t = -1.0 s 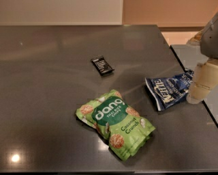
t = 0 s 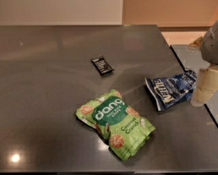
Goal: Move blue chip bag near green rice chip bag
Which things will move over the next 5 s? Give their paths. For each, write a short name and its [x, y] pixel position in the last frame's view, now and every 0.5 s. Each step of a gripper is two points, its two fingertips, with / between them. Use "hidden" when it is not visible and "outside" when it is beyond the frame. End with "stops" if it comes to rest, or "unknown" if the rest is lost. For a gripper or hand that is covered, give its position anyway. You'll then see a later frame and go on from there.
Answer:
blue chip bag: [172, 90] [172, 90] [172, 90] [172, 90] [172, 90] [172, 90] [173, 89] [171, 86] [168, 82] [163, 83] [157, 85]
robot gripper: [188, 48]/[196, 104] [186, 53]/[198, 106] [183, 58]/[199, 107] [181, 61]/[198, 106] [181, 64]/[198, 107] [180, 72]/[191, 101] [180, 80]/[185, 95] [179, 79]/[182, 90] [177, 76]/[180, 84] [172, 76]/[175, 85] [166, 79]/[170, 89]

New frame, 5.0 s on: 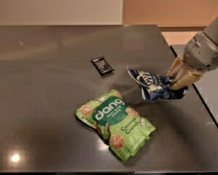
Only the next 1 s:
blue chip bag: [157, 85] [153, 92] [151, 103]
robot gripper: [166, 79]/[170, 89] [161, 81]/[166, 93] [157, 80]/[165, 100]

